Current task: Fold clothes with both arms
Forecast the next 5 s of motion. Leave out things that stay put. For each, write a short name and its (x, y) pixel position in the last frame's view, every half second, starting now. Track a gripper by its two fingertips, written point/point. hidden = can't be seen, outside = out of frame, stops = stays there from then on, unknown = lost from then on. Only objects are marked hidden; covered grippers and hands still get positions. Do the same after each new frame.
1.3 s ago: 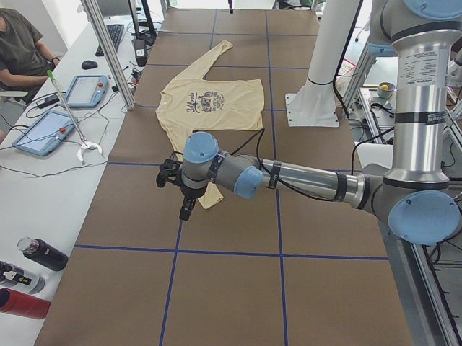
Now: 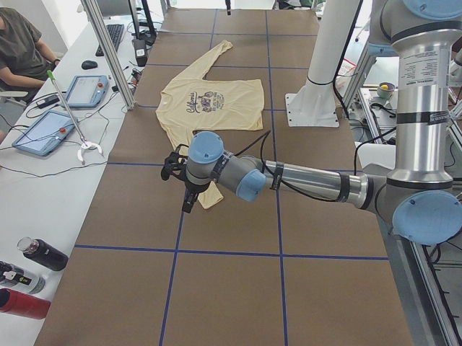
robot's left gripper: (188, 208)/(198, 186) (188, 204)/(198, 182) (189, 203)/(198, 181) (191, 199)/(201, 177) (191, 199)/(200, 176) (190, 198)/(200, 175) (190, 198)/(200, 176) stops
robot's right gripper: (229, 16)/(228, 11) (224, 26)/(224, 21) (225, 34)/(226, 29) (226, 38)/(226, 33) (225, 41)/(225, 37) (224, 42)/(225, 38) (225, 42)/(225, 40) (223, 42)/(223, 42) (219, 40)/(219, 40) (207, 42)/(207, 42) (196, 46)/(196, 46)

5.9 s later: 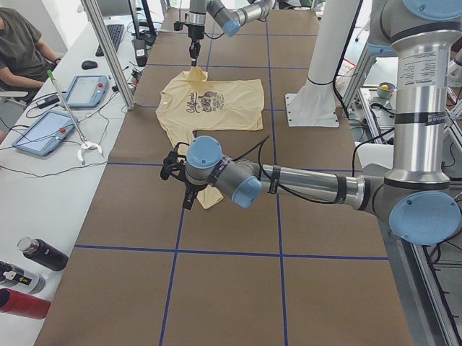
robot's left gripper: (189, 203)/(198, 180) (188, 207)/(197, 184) (187, 211)/(197, 188) (187, 210)/(197, 188) (187, 207)/(195, 184) (188, 208)/(198, 187) (195, 208)/(205, 189) (201, 211)/(209, 195) (204, 211)/(208, 201) (202, 210)/(206, 203) (203, 201)/(203, 201)
robot's right gripper: (194, 66)/(194, 66) (199, 77)/(199, 77) (206, 89)/(206, 89) (203, 99)/(203, 99) (200, 100)/(203, 95) (196, 78)/(201, 74) (202, 55)/(207, 51) (204, 49)/(208, 45) stops

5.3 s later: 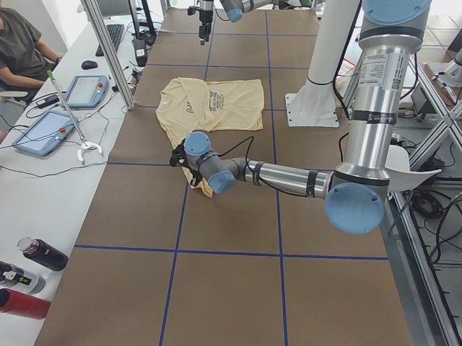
yellow long-sleeve shirt: (204, 114) (204, 112) (204, 109) (205, 108) (206, 106) stops
robot's left gripper: (200, 181)/(200, 181) (191, 135)/(191, 135) (192, 97)/(192, 97) (191, 76)/(191, 76) (194, 65)/(194, 65) (201, 66)/(201, 66) (203, 66)/(203, 66) (203, 63)/(203, 63) (202, 67)/(202, 66) (203, 73)/(204, 59) (208, 84)/(211, 70)
robot's right gripper: (203, 46)/(207, 43) (201, 38)/(205, 34) (202, 35)/(206, 31) (203, 35)/(206, 30) (203, 35)/(206, 30) (204, 34)/(206, 30) (204, 34)/(207, 29) (204, 34)/(207, 29) (204, 35)/(207, 30) (204, 36)/(207, 31) (211, 47)/(217, 43)

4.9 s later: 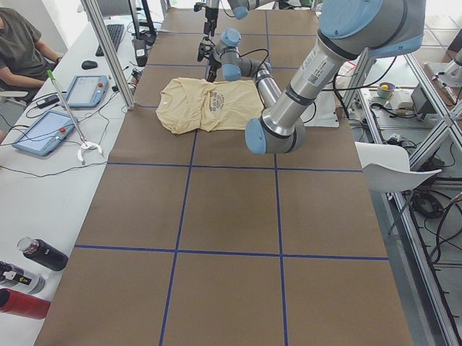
robot's left gripper: (208, 81)/(210, 66) (208, 96)/(213, 82) (210, 111)/(216, 97) (212, 111)/(218, 95) (212, 111)/(218, 96) (213, 113)/(218, 97) (213, 114)/(218, 98) (213, 114)/(218, 98) (215, 112)/(218, 96) (228, 111)/(225, 94) (258, 116)/(251, 102)
robot's right gripper: (208, 42)/(213, 38) (223, 61)/(231, 57) (240, 75)/(248, 71) (251, 79)/(258, 75) (254, 81)/(260, 77) (254, 82)/(260, 78) (256, 82)/(259, 80) (257, 81)/(257, 81) (259, 74)/(259, 74) (263, 70)/(263, 70) (264, 70)/(264, 70)

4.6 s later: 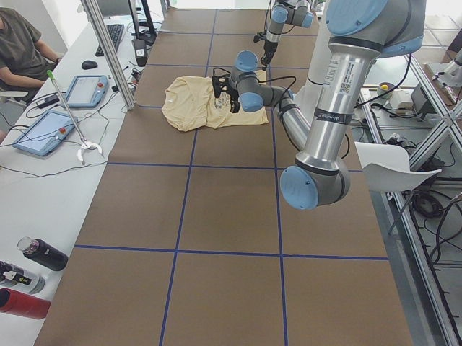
robot's left gripper: (232, 111)/(228, 94) (261, 117)/(255, 103) (272, 123)/(266, 112) (271, 124)/(265, 115) (269, 124)/(265, 116) (268, 120)/(265, 116) (265, 114)/(265, 114) (268, 116)/(268, 116) (272, 110)/(272, 110) (264, 99)/(264, 99) (231, 99)/(231, 99)
robot's right gripper: (264, 70)/(264, 70) (264, 70)/(264, 70) (264, 70)/(264, 70) (264, 70)/(264, 70) (264, 69)/(264, 69) (264, 69)/(264, 69) (264, 69)/(264, 69) (266, 69)/(266, 69) (273, 68)/(273, 68) (266, 60)/(266, 60) (240, 59)/(240, 59)

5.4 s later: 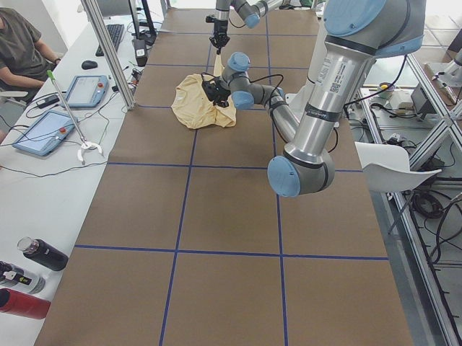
robot's left gripper: (215, 104)/(215, 104) (202, 107)/(202, 107) (190, 112)/(190, 112) (183, 115)/(183, 115) (180, 119)/(180, 119) (180, 120)/(180, 120) (181, 122)/(179, 118) (178, 120)/(173, 111) (175, 114)/(171, 105) stops
robot's right gripper: (219, 55)/(219, 55) (202, 58)/(202, 58) (195, 63)/(195, 63) (195, 68)/(195, 68) (194, 70)/(194, 70) (193, 71)/(193, 71) (189, 72)/(192, 70) (184, 70)/(196, 67) (207, 70)/(218, 68) (219, 77)/(228, 75) (223, 79)/(229, 77)

